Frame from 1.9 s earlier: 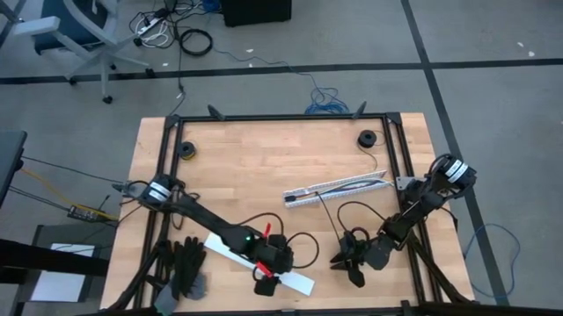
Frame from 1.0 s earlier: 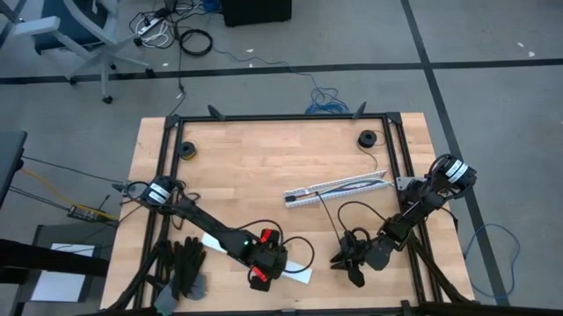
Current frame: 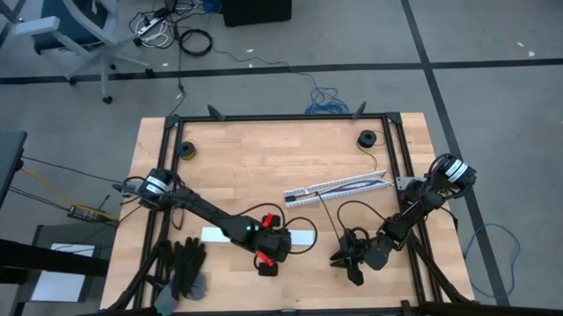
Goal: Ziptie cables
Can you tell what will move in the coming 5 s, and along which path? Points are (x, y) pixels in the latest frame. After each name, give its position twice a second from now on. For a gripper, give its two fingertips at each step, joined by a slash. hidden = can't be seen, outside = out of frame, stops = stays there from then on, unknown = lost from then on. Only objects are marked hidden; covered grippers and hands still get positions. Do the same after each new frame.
white duct cover: (258, 236) (258, 236) (258, 236) (258, 238) (257, 235) (257, 232) (255, 221) (247, 210) (241, 206) (237, 208) (231, 209)
robot's left gripper: (282, 244)/(281, 252) (284, 235)/(285, 254) (283, 226)/(283, 244) (283, 231)/(283, 247) (284, 232)/(284, 243) (283, 226)/(283, 238) (282, 217)/(282, 230) (272, 198)/(273, 211) (266, 197)/(267, 209) (264, 197)/(267, 209) (254, 191)/(257, 203)
robot's right gripper: (330, 265)/(330, 260) (330, 264)/(330, 260) (329, 261)/(329, 257) (328, 261)/(328, 256) (328, 260)/(328, 256) (326, 258)/(326, 253) (317, 252)/(316, 247) (318, 212)/(318, 209) (305, 200)/(305, 196) (305, 191)/(305, 188) (307, 191)/(306, 188)

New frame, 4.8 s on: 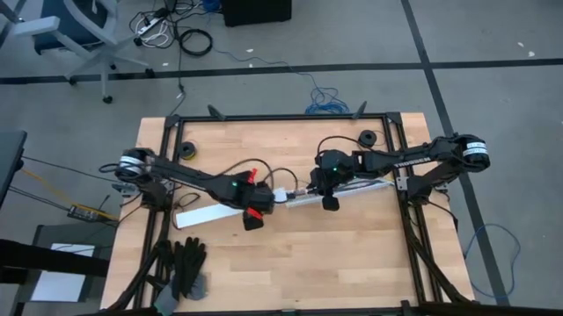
robot's right gripper: (307, 192)/(307, 189) (303, 187)/(302, 183) (298, 194)/(297, 185) (297, 202)/(293, 190) (295, 202)/(291, 191) (292, 205)/(288, 193) (291, 204)/(287, 191) (291, 208)/(286, 190) (290, 207)/(286, 191) (290, 206)/(286, 191) (289, 202)/(287, 195)

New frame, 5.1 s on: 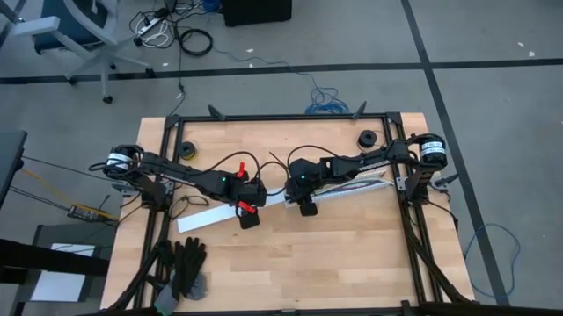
robot's left gripper: (253, 197)/(256, 208) (253, 196)/(256, 208) (252, 201)/(254, 213) (256, 201)/(258, 213) (256, 197)/(260, 212) (256, 197)/(259, 212) (256, 201)/(259, 216) (258, 203)/(260, 213) (260, 201)/(261, 210) (257, 207)/(258, 210) (262, 208)/(264, 219)

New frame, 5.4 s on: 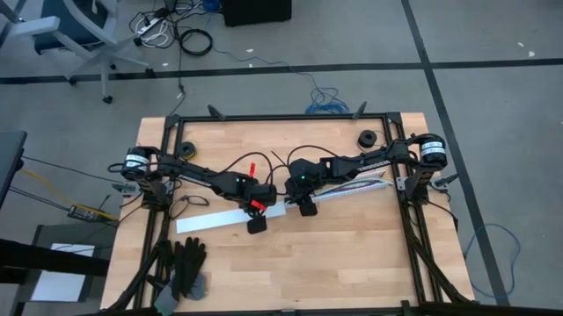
robot's left gripper: (261, 205)/(264, 221) (256, 206)/(258, 221) (254, 208)/(256, 218) (255, 207)/(256, 218) (250, 204)/(251, 215) (250, 204)/(252, 215) (252, 202)/(253, 213) (254, 198)/(255, 210) stops

